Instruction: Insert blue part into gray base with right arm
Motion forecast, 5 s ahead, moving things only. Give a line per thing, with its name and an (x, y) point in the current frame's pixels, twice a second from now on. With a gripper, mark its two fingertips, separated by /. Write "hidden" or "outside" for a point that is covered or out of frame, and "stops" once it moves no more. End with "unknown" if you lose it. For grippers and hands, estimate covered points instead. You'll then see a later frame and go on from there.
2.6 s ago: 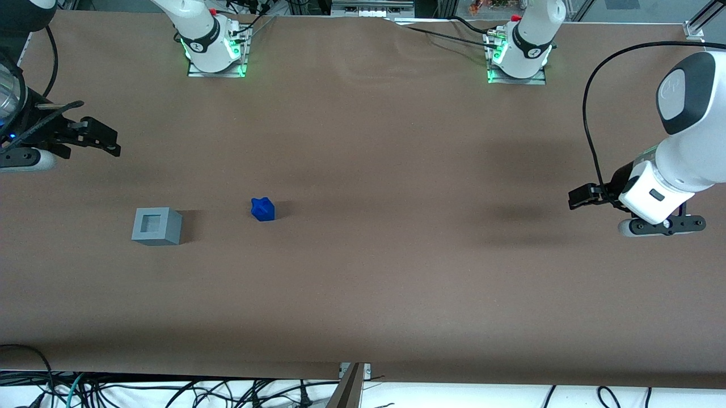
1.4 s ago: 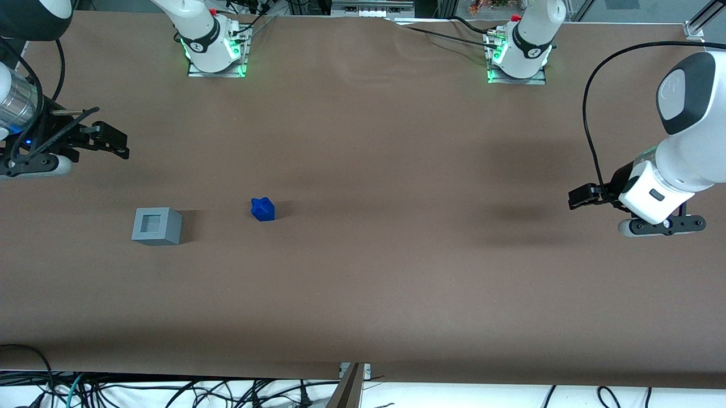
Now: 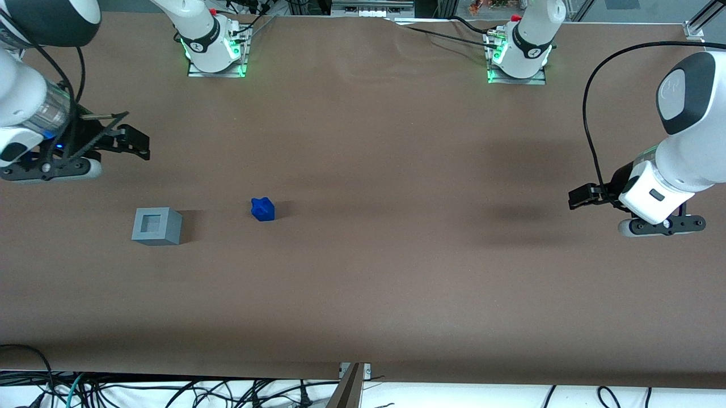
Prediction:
blue part: (263, 210) (263, 210) (263, 210) (263, 210) (263, 210) (263, 210) (261, 209) (206, 204) (159, 202) (151, 210) (142, 218)
gripper: (104, 160)/(148, 156) (171, 178)/(210, 177) (225, 194)/(258, 195) (244, 205)/(274, 206) (249, 209)/(278, 210) (253, 211)/(273, 211) (253, 210)/(269, 210) (197, 202)/(215, 202) (138, 201)/(158, 198) (127, 211)/(146, 208) (129, 220)/(147, 218)

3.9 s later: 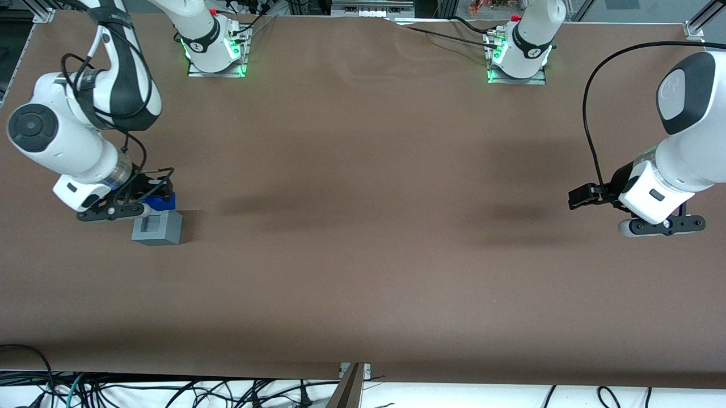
blue part: (161, 199) (153, 208) (144, 216) stops
gripper: (147, 200)/(167, 198) (128, 208)/(147, 205) (128, 219)/(146, 217) (129, 221)/(147, 219) (131, 223)/(149, 220) (131, 223)/(148, 221) (131, 223)/(149, 221) (131, 223)/(149, 221) (137, 225)/(154, 223) (137, 226)/(160, 224) (126, 231)/(158, 226)

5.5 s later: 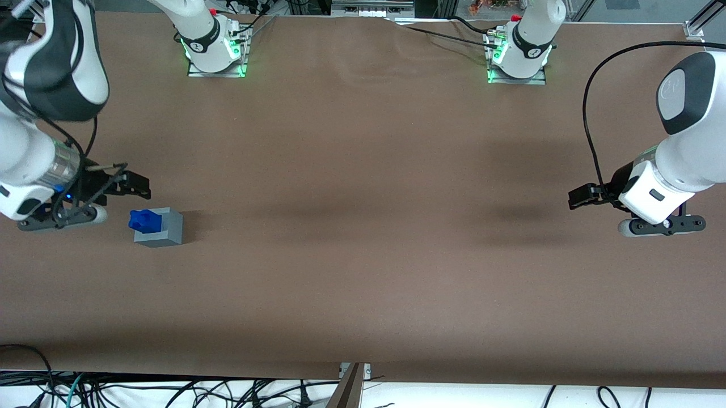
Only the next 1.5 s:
gripper: (109, 202)/(148, 196) (101, 172)/(144, 165) (90, 160)/(134, 153) (92, 153)/(135, 147)

